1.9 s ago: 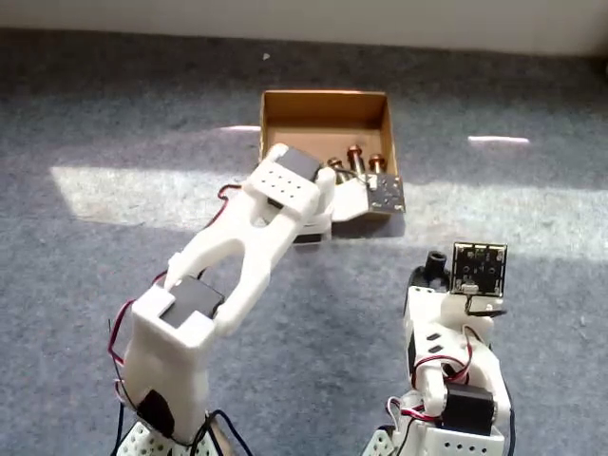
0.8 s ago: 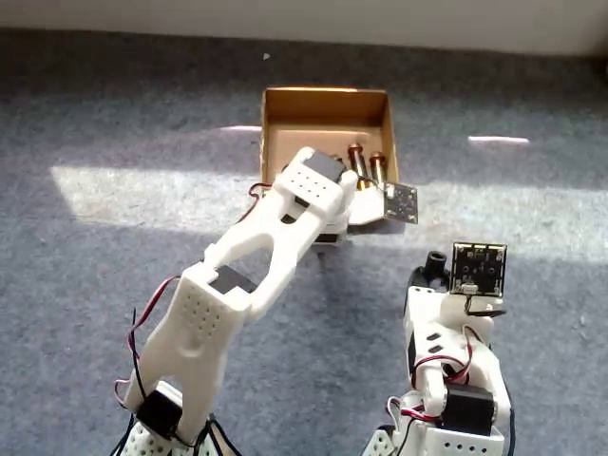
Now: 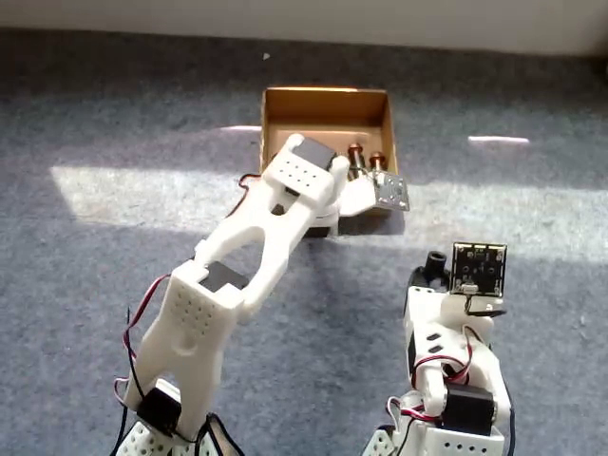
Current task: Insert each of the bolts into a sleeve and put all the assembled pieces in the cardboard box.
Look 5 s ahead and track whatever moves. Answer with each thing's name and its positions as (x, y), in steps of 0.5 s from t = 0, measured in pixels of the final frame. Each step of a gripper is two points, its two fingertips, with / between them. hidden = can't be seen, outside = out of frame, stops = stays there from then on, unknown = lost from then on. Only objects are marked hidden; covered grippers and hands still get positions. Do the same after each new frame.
copper-colored bolt: hidden hidden hidden hidden hidden hidden hidden (282, 196) (276, 197) (270, 200) (266, 207)
black sleeve: (435, 265) (435, 265) (435, 265) (433, 264) (431, 264) (431, 264) (422, 263) (406, 263) (382, 253) (352, 241) (314, 229)
left gripper: (291, 184)/(302, 199) (292, 179)/(304, 192) (293, 178)/(302, 188) (293, 178)/(302, 188) (294, 176)/(305, 185) (293, 178)/(306, 188) (285, 185)/(301, 194) (277, 187)/(295, 195) (267, 187)/(287, 192) (255, 188)/(278, 189) (241, 193)/(267, 190)
right gripper: (424, 268)/(447, 271) (424, 268)/(447, 271) (424, 268)/(447, 271) (421, 268)/(444, 271) (420, 268)/(443, 271) (419, 268)/(442, 271) (411, 267)/(433, 269) (396, 268)/(418, 268) (371, 258)/(394, 256) (340, 245)/(363, 239) (300, 231)/(326, 220)

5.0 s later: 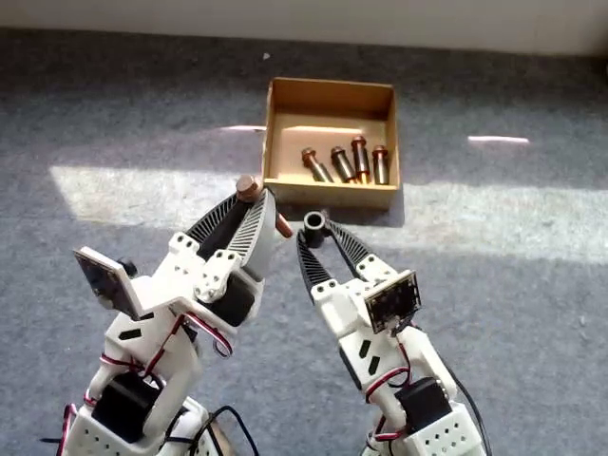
copper-colored bolt: (266, 207) (286, 209) (292, 215) (295, 219) (302, 227) (306, 231) (306, 232) (306, 235) (308, 237) (319, 236) (351, 223)
black sleeve: (314, 229) (303, 241) (304, 240) (306, 240) (311, 236) (314, 233) (313, 234) (313, 235) (311, 237) (319, 237) (351, 224)
left gripper: (241, 193)/(267, 190) (259, 195)/(286, 193) (269, 199)/(294, 201) (274, 205)/(299, 207) (283, 210)/(308, 216) (289, 213)/(313, 221) (289, 214)/(313, 223) (291, 218)/(314, 226) (295, 220)/(319, 230) (300, 222)/(331, 239) (297, 219)/(305, 227)
right gripper: (300, 231)/(326, 220) (290, 246)/(314, 230) (292, 247)/(313, 227) (294, 247)/(313, 226) (301, 242)/(319, 221) (305, 238)/(323, 219) (304, 239)/(322, 219) (303, 239)/(322, 220) (301, 239)/(321, 220) (307, 235)/(331, 216) (337, 221)/(365, 209)

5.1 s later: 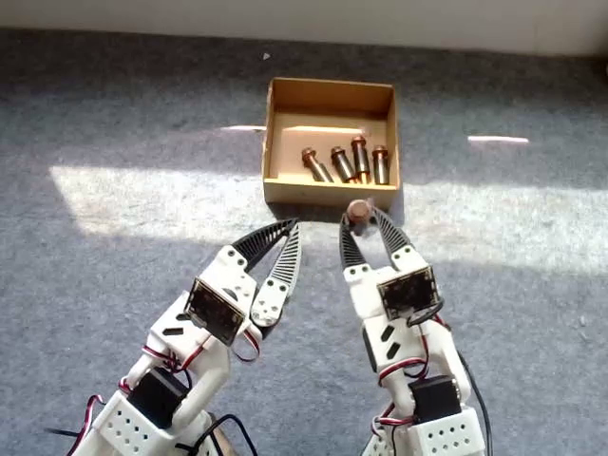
copper-colored bolt: (358, 219) (385, 214) (386, 217) (387, 220) (384, 188) (370, 145) (361, 145) (363, 154) (365, 157) stops
black sleeve: (358, 221) (384, 216) (385, 219) (387, 223) (384, 192) (370, 148) (361, 147) (363, 155) stops
assembled bolt and sleeve: (318, 167) (318, 167) (318, 167) (318, 167) (318, 167) (318, 167) (318, 167) (314, 169) (304, 175) stops
assembled bolt and sleeve: (345, 166) (345, 166) (345, 166) (345, 166) (345, 166) (345, 166) (345, 166) (339, 168) (328, 172) stops
assembled bolt and sleeve: (361, 160) (361, 160) (361, 160) (361, 160) (361, 160) (361, 160) hidden (352, 163) (344, 165) stops
left gripper: (295, 219)/(298, 223) (244, 205)/(248, 208) (219, 222)/(224, 224) (194, 238)/(200, 241) (184, 245)/(191, 247) stops
right gripper: (344, 218)/(372, 207) (371, 207)/(401, 206) (373, 211)/(401, 209) (374, 215)/(402, 212) (371, 187)/(397, 182) (358, 149)/(381, 145) (348, 150)/(373, 145) (349, 149)/(379, 144) (360, 146)/(386, 142) (370, 182)/(387, 181) (376, 201)/(386, 201)

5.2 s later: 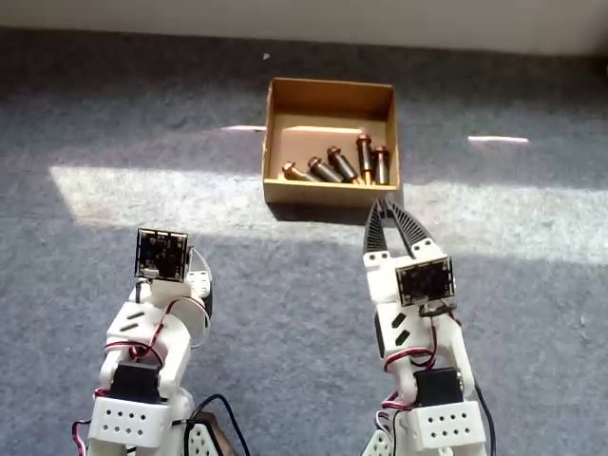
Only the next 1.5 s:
left gripper: (184, 245)/(191, 247) (184, 245)/(191, 247) (184, 249)/(191, 250) (185, 285)/(192, 287)
right gripper: (378, 199)/(386, 199) (375, 242)/(382, 241) (372, 282)/(378, 279) (373, 313)/(379, 310)

